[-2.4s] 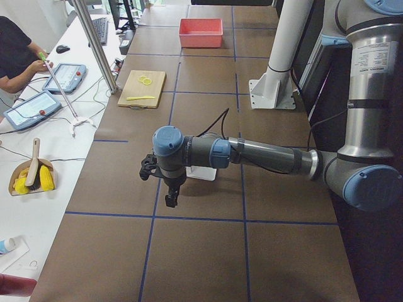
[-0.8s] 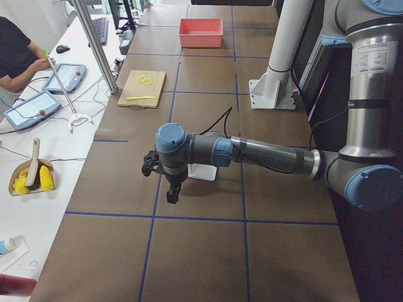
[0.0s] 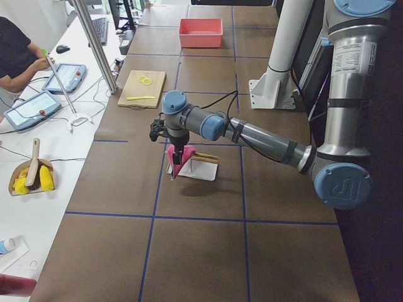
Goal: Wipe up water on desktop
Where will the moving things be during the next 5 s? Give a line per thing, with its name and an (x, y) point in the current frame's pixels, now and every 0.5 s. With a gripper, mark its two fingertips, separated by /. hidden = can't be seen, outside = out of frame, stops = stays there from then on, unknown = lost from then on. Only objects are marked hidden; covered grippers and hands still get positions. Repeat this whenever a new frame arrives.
pink cloth: (179, 158) (180, 157) (180, 156) (179, 156) (178, 154) (174, 138) (183, 110) (191, 86) (190, 77) (189, 68) (191, 66)
robot's left gripper: (180, 163)/(184, 145) (177, 158)/(182, 142) (176, 160)/(180, 146) (177, 157)/(178, 150) (176, 150)/(176, 150) (171, 130)/(171, 129) (179, 97)/(179, 96) (188, 77)/(188, 77) (186, 66)/(186, 65) (187, 60)/(186, 60) (189, 59)/(188, 59)
robot's right gripper: (201, 4)/(202, 0) (201, 6)/(202, 2) (201, 7)/(202, 3) (201, 7)/(202, 3) (201, 7)/(202, 3) (200, 8)/(200, 4) (196, 14)/(196, 12) (199, 28)/(198, 26) (202, 38)/(199, 37) (201, 52)/(196, 49) (200, 54)/(194, 49)

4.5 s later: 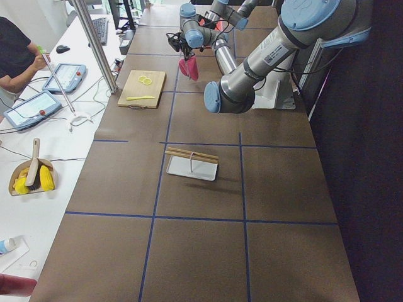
pink cloth: (189, 68) (191, 66) (192, 63) (194, 61) (195, 60) (195, 60) (196, 60) (200, 62) (204, 64) (204, 69) (203, 72)
robot's left gripper: (187, 60)/(186, 60) (188, 59)/(188, 59) (190, 56)/(189, 55) (191, 53)/(191, 52) (193, 52)/(193, 51) (193, 52)/(193, 51) (195, 51)/(193, 49) (190, 56)/(183, 46) (186, 69)/(180, 58) (180, 82)/(175, 70) (176, 94)/(172, 81)
robot's right gripper: (201, 52)/(196, 49) (200, 54)/(194, 49) (202, 57)/(195, 51) (203, 59)/(197, 52) (202, 59)/(196, 53) (198, 57)/(196, 54) (197, 55)/(196, 55) (199, 58)/(199, 57) (202, 59)/(202, 58) (207, 64)/(207, 64) (207, 80)/(207, 80)

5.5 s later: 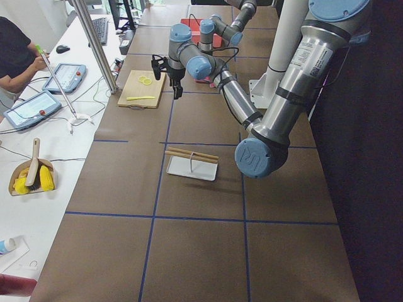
pink cloth: (203, 74) (203, 73) (203, 72) (204, 70) (204, 62) (205, 54) (205, 47) (204, 42) (203, 37) (202, 32) (202, 32)
robot's left gripper: (176, 99)/(172, 87) (177, 102)/(173, 90) (176, 103)/(172, 91) (175, 107)/(172, 95) (175, 107)/(172, 95) (175, 108)/(172, 95) (173, 108)/(170, 95) (174, 109)/(170, 97) (174, 109)/(171, 97) (174, 109)/(171, 97) (175, 115)/(174, 102)
robot's right gripper: (207, 74)/(208, 74) (208, 58)/(208, 57) (208, 63)/(208, 63) (208, 81)/(208, 81) (207, 79)/(207, 79) (209, 63)/(209, 62) (203, 42)/(203, 42) (200, 21)/(200, 21) (203, 21)/(203, 20) (202, 29)/(201, 26) (199, 20)/(197, 15)

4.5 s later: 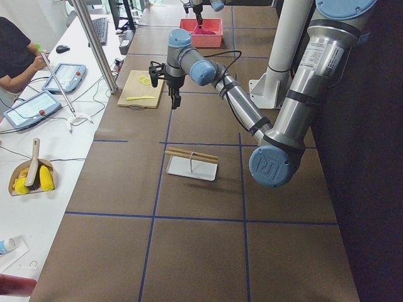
robot's left gripper: (174, 109)/(171, 97) (175, 115)/(174, 102) (173, 138)/(177, 125) (174, 167)/(180, 151) (196, 194)/(201, 172) (195, 206)/(199, 184) (175, 221)/(180, 198) (175, 207)/(178, 184) (183, 204)/(188, 182) (186, 208)/(191, 185) (187, 209)/(193, 187)
robot's right gripper: (202, 28)/(201, 26) (199, 21)/(197, 15) (199, 5)/outside (202, 0)/outside (206, 2)/outside (206, 5)/outside (205, 4)/outside (204, 4)/outside (204, 5)/outside stops

